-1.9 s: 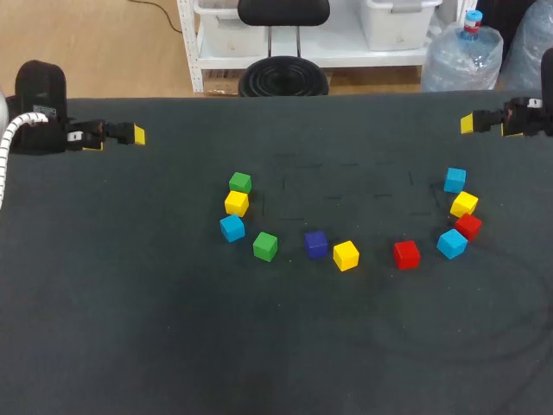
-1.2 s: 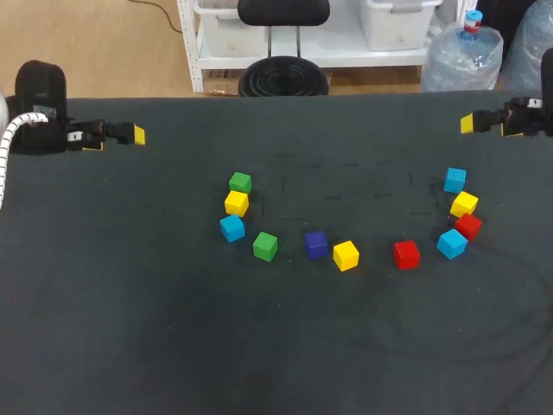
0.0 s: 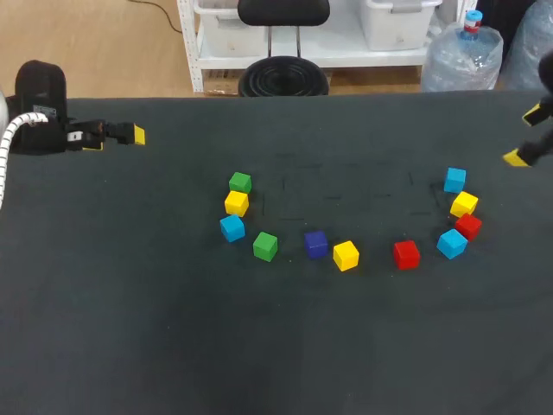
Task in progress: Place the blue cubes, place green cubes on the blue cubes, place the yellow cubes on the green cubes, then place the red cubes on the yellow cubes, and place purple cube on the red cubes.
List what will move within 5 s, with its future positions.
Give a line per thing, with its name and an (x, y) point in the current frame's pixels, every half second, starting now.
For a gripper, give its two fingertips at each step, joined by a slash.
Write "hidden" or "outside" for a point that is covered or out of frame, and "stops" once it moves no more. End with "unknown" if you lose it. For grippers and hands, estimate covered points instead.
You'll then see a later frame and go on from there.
light blue cube: (455, 180) (455, 180) (455, 180) (455, 180) (455, 180) (455, 180) (454, 179) (452, 176) (436, 172) (411, 172) (379, 186)
robot's right gripper: (510, 160)/(529, 123) (509, 176)/(513, 135) (492, 184)/(493, 148) (479, 186)/(480, 156) (469, 187)/(470, 160) (461, 188)/(461, 164) (459, 188)/(459, 166) (456, 184)/(456, 173) (444, 172)/(443, 161) (417, 179)/(417, 167) (385, 193)/(386, 181)

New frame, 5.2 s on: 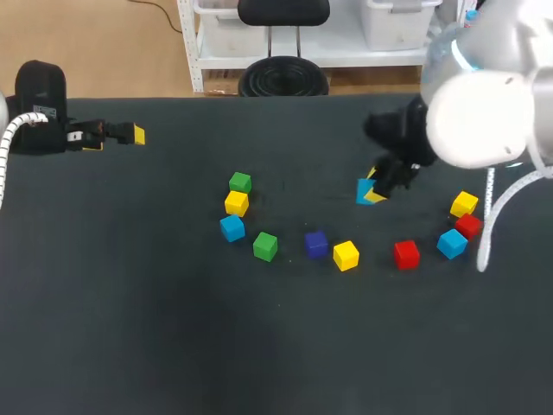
light blue cube: (366, 192) (333, 189) (308, 192) (297, 197) (294, 201) (291, 204) stops
robot's right gripper: (371, 198)/(372, 186) (335, 192)/(336, 179) (311, 198)/(311, 186) (298, 208)/(299, 195) (296, 212)/(297, 199) (292, 213)/(293, 200) (294, 213)/(295, 200) (293, 211)/(294, 198) (292, 212)/(293, 200) (292, 215)/(293, 197) (295, 213)/(298, 178)

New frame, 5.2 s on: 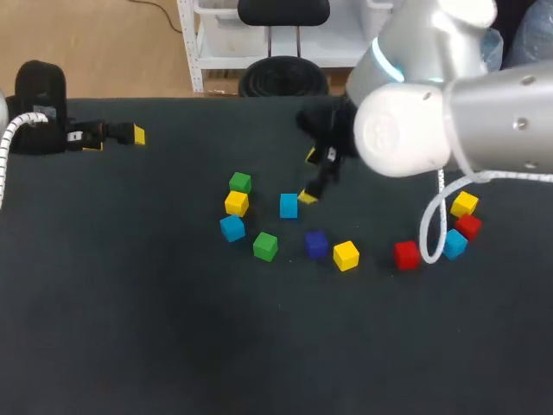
robot's right gripper: (305, 198)/(313, 163) (343, 188)/(362, 155) (386, 193)/(416, 163) (413, 219)/(450, 193) (431, 237)/(472, 211) (429, 243)/(472, 219) (430, 247)/(471, 223) (435, 251)/(473, 229) (442, 258)/(473, 240) (445, 255)/(468, 242) (447, 251)/(461, 243)

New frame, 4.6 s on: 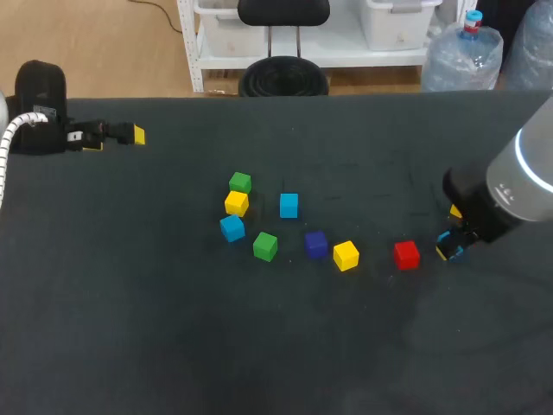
light blue cube: (450, 244) (445, 241) (436, 225) (417, 204) (388, 202) (365, 201) (343, 202) (327, 205) (320, 206) stops
robot's right gripper: (445, 255)/(465, 243) (446, 250)/(459, 241) (440, 234)/(447, 221) (422, 212)/(426, 198) (392, 205)/(394, 191) (373, 206)/(372, 193) (350, 204)/(348, 192) (333, 213)/(332, 200) (324, 212)/(323, 199) stops

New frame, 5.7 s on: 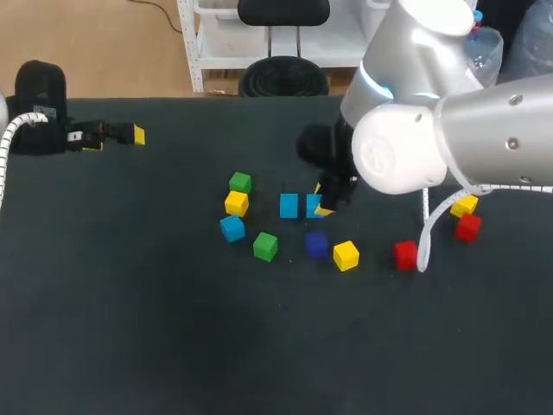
robot's left gripper: (100, 144)/(139, 139) (100, 144)/(139, 139) (100, 144)/(139, 139) (100, 144)/(139, 139) (100, 144)/(139, 139) (100, 144)/(139, 139) (100, 144)/(139, 139) (100, 143)/(139, 139) (116, 111)/(153, 130) (149, 113)/(179, 141) (171, 151)/(210, 179)
robot's right gripper: (321, 212)/(320, 199) (321, 217)/(319, 192) (323, 214)/(325, 178) (342, 188)/(349, 153) (371, 165)/(390, 132) (404, 155)/(428, 124) (422, 158)/(448, 126) stops

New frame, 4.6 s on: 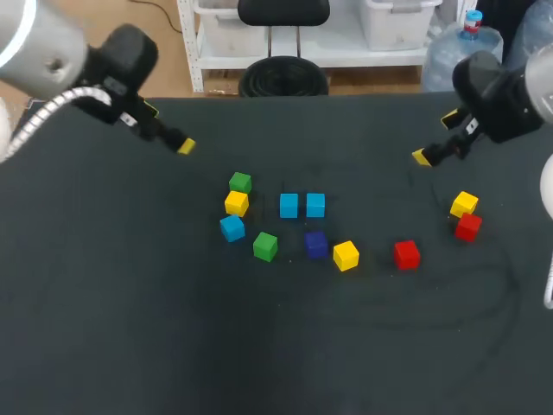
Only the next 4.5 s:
robot's left gripper: (155, 118)/(187, 146) (176, 155)/(214, 184) (189, 169)/(218, 204) (199, 188)/(226, 223) (208, 205)/(234, 240) (210, 212)/(235, 247) (215, 212)/(238, 247) (217, 212)/(236, 243) (224, 220)/(235, 237) (228, 221)/(235, 233)

